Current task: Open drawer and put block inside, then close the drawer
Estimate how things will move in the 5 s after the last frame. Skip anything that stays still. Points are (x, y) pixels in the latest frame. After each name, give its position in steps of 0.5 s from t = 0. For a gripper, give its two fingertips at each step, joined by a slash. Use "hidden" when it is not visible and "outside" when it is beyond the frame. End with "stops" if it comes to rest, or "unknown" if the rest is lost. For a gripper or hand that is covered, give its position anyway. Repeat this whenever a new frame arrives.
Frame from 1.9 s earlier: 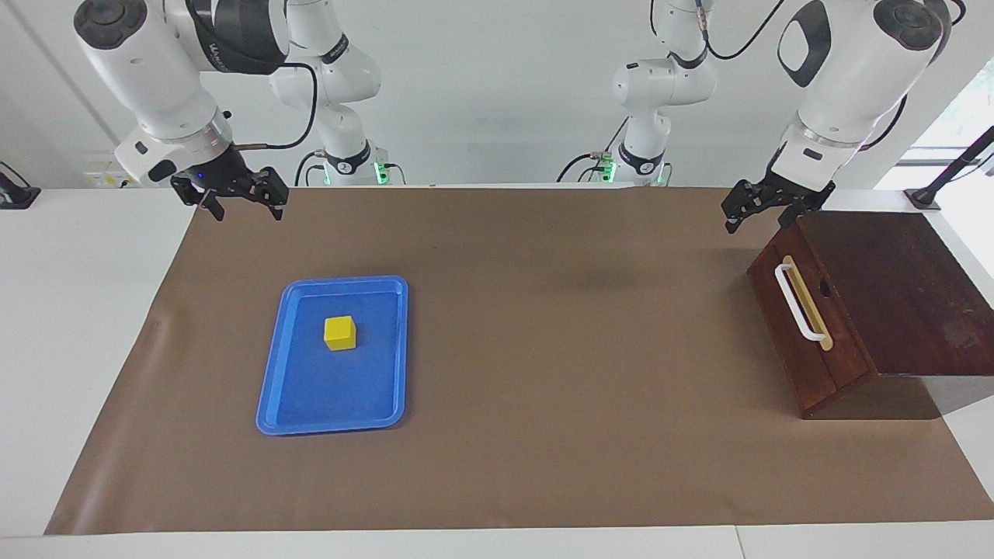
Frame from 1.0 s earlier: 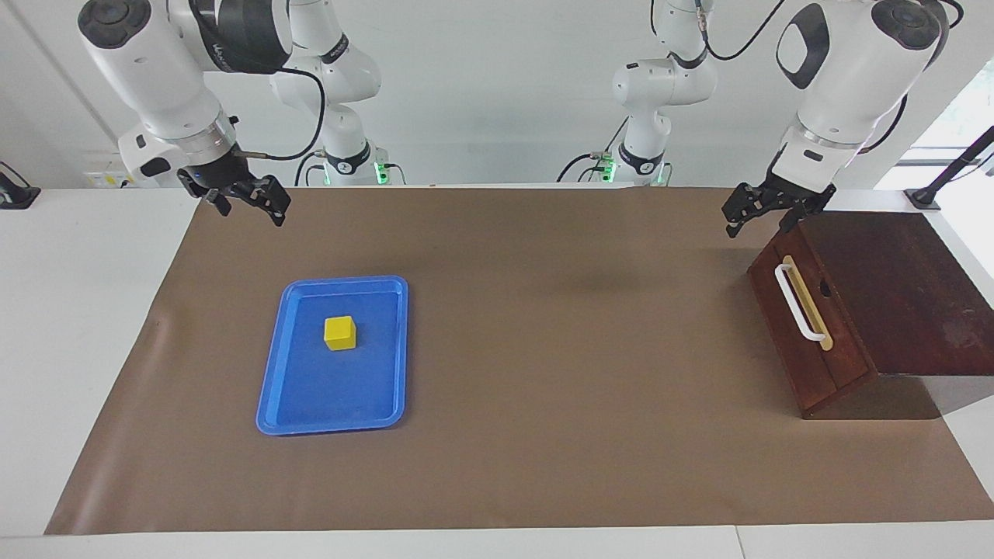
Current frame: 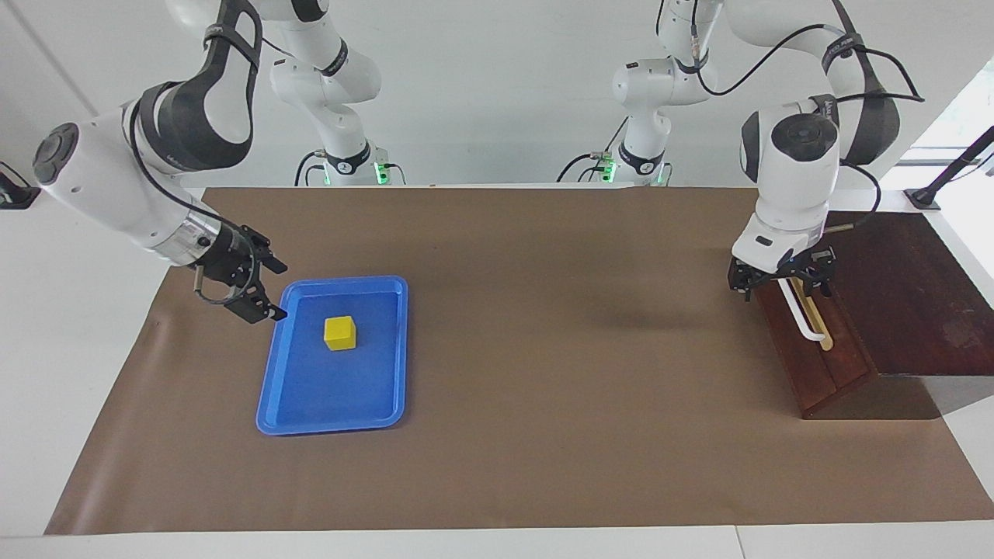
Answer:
yellow block: (340, 332) (340, 332) (340, 332) (340, 332) (340, 332) (340, 332) (342, 328) (348, 333) (390, 329) (464, 315) (509, 304)
wooden drawer with white handle: (867, 307) (867, 307) (864, 307) (846, 307) (821, 307) (796, 307) stops
robot's left gripper: (750, 299)/(806, 294) (763, 321)/(818, 318) (757, 323)/(810, 322) (754, 328)/(806, 325) (703, 336)/(751, 328) (677, 337)/(723, 328) (696, 318)/(743, 304) (690, 302)/(725, 277) (684, 308)/(695, 269) (641, 305)/(635, 263) (596, 313)/(585, 271)
robot's right gripper: (284, 274)/(284, 317) (305, 297)/(297, 341) (321, 319)/(314, 360) (331, 315)/(326, 353) (333, 314)/(329, 352) (335, 314)/(331, 349) (338, 320)/(336, 342) (333, 325)/(331, 347) (381, 323)/(382, 346) (462, 306)/(465, 331) (493, 297)/(497, 322)

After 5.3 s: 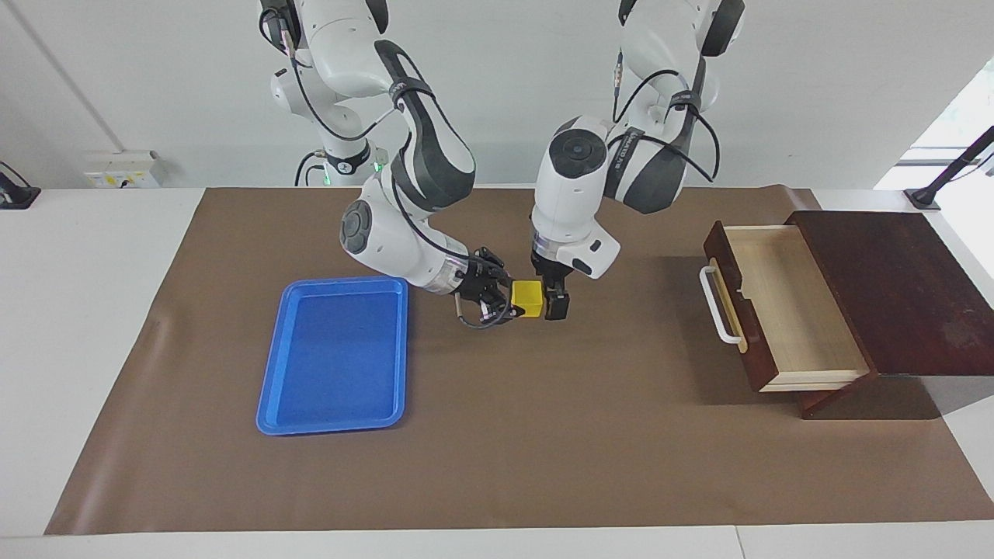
yellow block: (528, 298) (526, 299) (524, 300) (522, 302) (522, 303) (532, 306) (632, 302) (756, 300) (780, 306) (773, 305) (773, 303)
robot's left gripper: (553, 317)/(543, 276) (546, 326)/(535, 286) (535, 319)/(529, 294) (535, 319)/(529, 295) (536, 319)/(530, 296) (542, 321)/(536, 298) (648, 308)/(640, 282) (773, 316)/(764, 289) (794, 328)/(785, 303) (784, 318)/(775, 293) (770, 315)/(753, 273)
robot's right gripper: (516, 288)/(521, 313) (517, 289)/(521, 313) (516, 290)/(520, 315) (515, 291)/(520, 315) (512, 287)/(517, 321) (486, 289)/(488, 331) (389, 268)/(402, 306) (283, 229)/(323, 248) (230, 219)/(285, 219) stops

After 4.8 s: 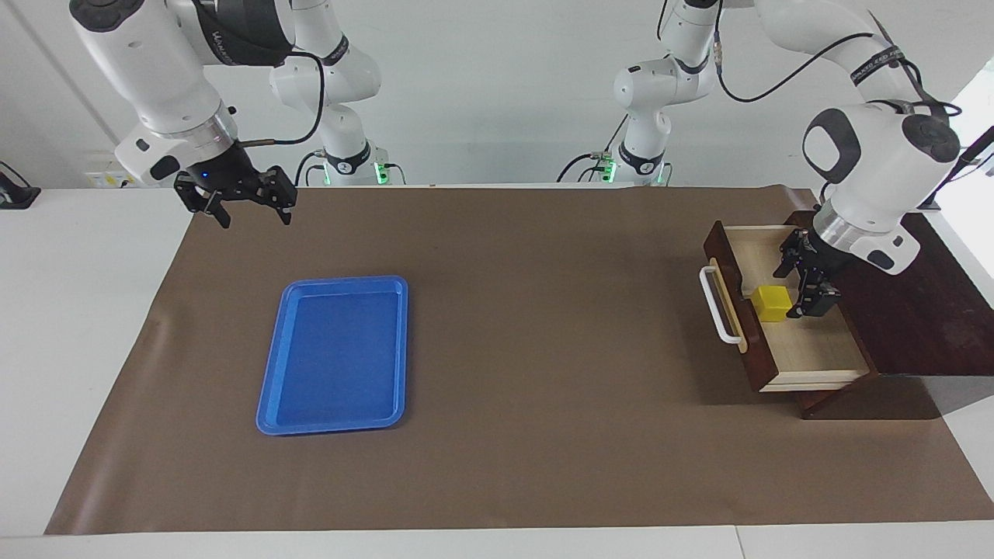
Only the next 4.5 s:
yellow block: (772, 303) (774, 303) (800, 303) hidden hidden hidden hidden hidden hidden hidden
wooden drawer with white handle: (789, 307) (789, 307) (816, 307) (854, 307) (867, 307) stops
robot's left gripper: (794, 314)/(780, 276) (724, 326)/(711, 285) (753, 327)/(737, 288) (815, 323)/(794, 284) (817, 315)/(804, 276) (751, 253)/(774, 222) (724, 232)/(767, 217) (722, 220)/(770, 213) (711, 216)/(761, 213) (714, 216)/(764, 214)

